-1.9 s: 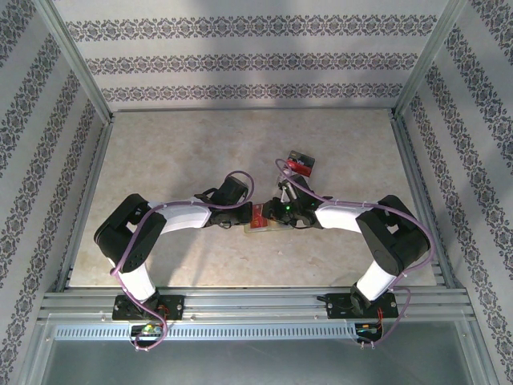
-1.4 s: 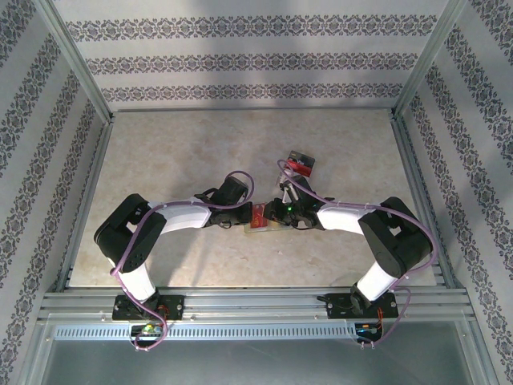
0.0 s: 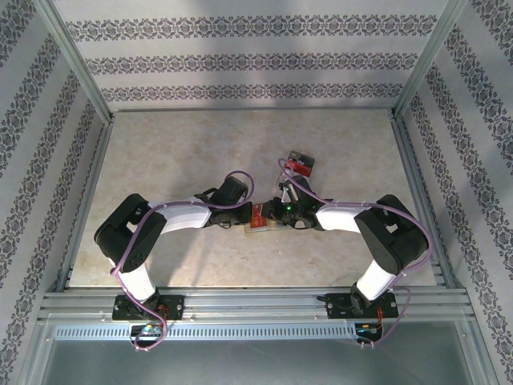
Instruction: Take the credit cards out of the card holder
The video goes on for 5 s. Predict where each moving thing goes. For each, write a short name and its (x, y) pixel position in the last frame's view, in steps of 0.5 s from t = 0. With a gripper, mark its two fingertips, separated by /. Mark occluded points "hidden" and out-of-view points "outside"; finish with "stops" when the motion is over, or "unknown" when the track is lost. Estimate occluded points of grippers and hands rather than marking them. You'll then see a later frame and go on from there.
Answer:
red VIP card: (258, 216) (258, 216) (257, 216) (256, 216) (257, 215) (259, 215) (261, 214) (268, 215) (275, 215) (276, 208) (267, 210)
robot's left gripper: (253, 216)/(253, 216) (253, 216)/(253, 216) (253, 216)/(253, 216) (252, 215)/(252, 215) (253, 215)/(253, 215) (253, 215)/(253, 215) (253, 215)/(253, 215) (253, 215)/(253, 215) (252, 216)/(253, 216) (256, 200)/(264, 201) (249, 195)/(258, 202)
robot's right gripper: (262, 212)/(266, 214) (260, 212)/(264, 215) (259, 213)/(263, 216) (257, 212)/(260, 215) (261, 213)/(263, 215) (265, 213)/(266, 215) (267, 213)/(267, 213) (271, 215)/(271, 215) (278, 216)/(278, 216) (283, 207)/(283, 207) (269, 209)/(269, 209)

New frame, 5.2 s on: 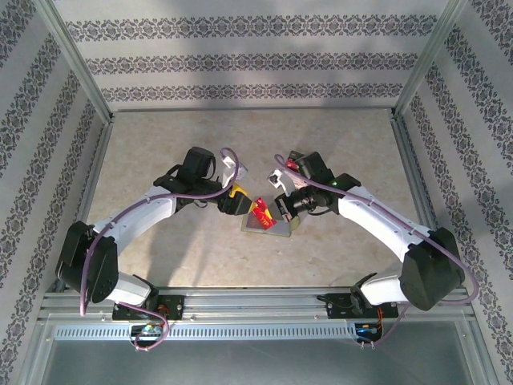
red VIP card: (263, 213) (261, 214) (263, 209) (267, 198) (270, 191) (282, 178) (294, 168) (296, 166) stops
robot's left gripper: (249, 195)/(256, 205) (255, 205)/(256, 209) (257, 206)/(257, 206) (261, 191)/(261, 191) (261, 189)/(261, 190) (242, 170)/(255, 182) (231, 167)/(249, 177) stops
robot's right gripper: (267, 212)/(267, 212) (263, 214)/(263, 214) (271, 203)/(274, 200) (277, 203)/(279, 199) (277, 196)/(277, 196) (296, 177)/(296, 177) (302, 168)/(302, 168) (308, 163)/(308, 163) (307, 163)/(307, 163) (308, 162)/(308, 162) (306, 167)/(306, 167)

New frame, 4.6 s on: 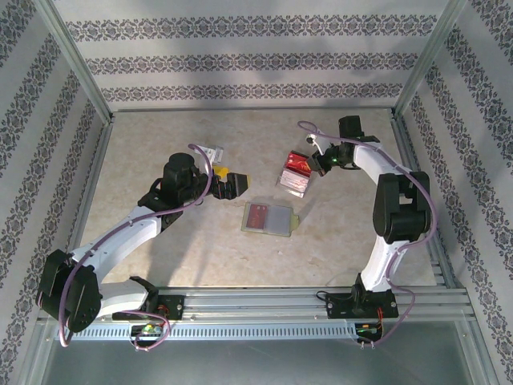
robot's left gripper: (231, 170)/(251, 178) (231, 169)/(250, 178) (231, 169)/(250, 177) (231, 169)/(250, 178) (225, 167)/(246, 174) (202, 167)/(228, 168) (185, 186)/(211, 178) (182, 192)/(206, 182) (183, 194)/(207, 184) (187, 195)/(211, 185) (193, 189)/(217, 182)
robot's right gripper: (308, 163)/(308, 163) (304, 167)/(304, 167) (299, 166)/(299, 166) (299, 168)/(304, 164) (298, 163)/(309, 158) (283, 195)/(297, 191) (252, 215)/(269, 210) (246, 221)/(263, 214) (248, 221)/(265, 215) (254, 220)/(264, 216) (275, 220)/(285, 217)

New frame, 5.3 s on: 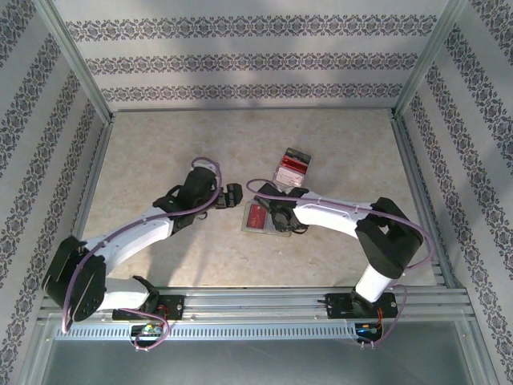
robot's left gripper: (216, 190)/(240, 190) (238, 208)/(252, 209) (247, 220)/(253, 220) (251, 223)/(255, 223) (252, 218)/(254, 218) stops
robot's right gripper: (287, 221)/(296, 219) (289, 212)/(298, 212) (271, 211)/(278, 212) (264, 215)/(269, 217) (265, 215)/(269, 217) (266, 217)/(271, 218) (266, 213)/(271, 215) (265, 213)/(269, 215) (262, 212)/(265, 214) (263, 212)/(265, 214) (267, 210)/(268, 212)

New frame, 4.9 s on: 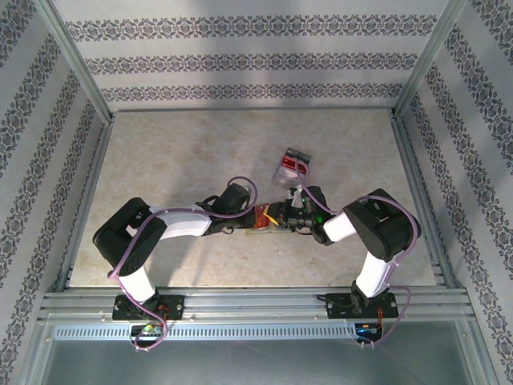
red VIP card: (261, 217) (262, 216) (264, 216) (275, 213) (290, 200) (292, 175) (292, 161) stops
robot's left gripper: (256, 218)/(256, 218) (254, 218)/(257, 218) (254, 217)/(256, 217) (250, 215)/(252, 215) (244, 212)/(255, 213) (233, 205)/(258, 207) (226, 203)/(252, 204) (220, 202)/(246, 202) stops
robot's right gripper: (265, 210)/(267, 212) (268, 210)/(268, 211) (270, 212)/(270, 212) (279, 213)/(279, 213) (294, 199)/(294, 199) (299, 163)/(299, 163) (292, 157)/(292, 157) (290, 164)/(290, 164) (297, 160)/(297, 160) stops

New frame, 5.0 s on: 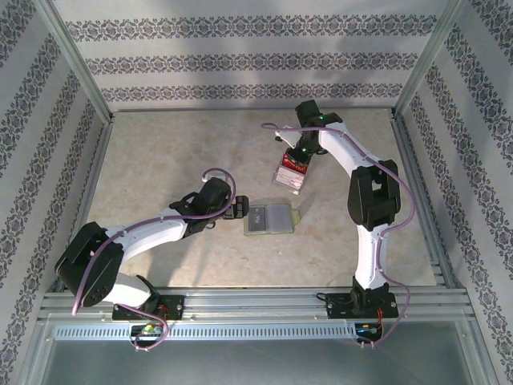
robot's left gripper: (219, 202)/(246, 202) (219, 200)/(245, 200) (210, 198)/(236, 196) (190, 203)/(216, 195) (186, 206)/(211, 197) (185, 207)/(210, 198) (185, 206)/(211, 197) (196, 196)/(222, 191) (227, 205)/(247, 206) (247, 214)/(258, 216) (248, 218)/(254, 219)
robot's right gripper: (295, 159)/(295, 159) (294, 157)/(298, 153) (280, 177)/(292, 170) (258, 217)/(276, 209) (248, 224)/(266, 216) (249, 226)/(266, 218) (256, 221)/(267, 217) (270, 217)/(283, 213) (282, 216)/(294, 214) (293, 215)/(303, 214) (275, 207)/(282, 208)

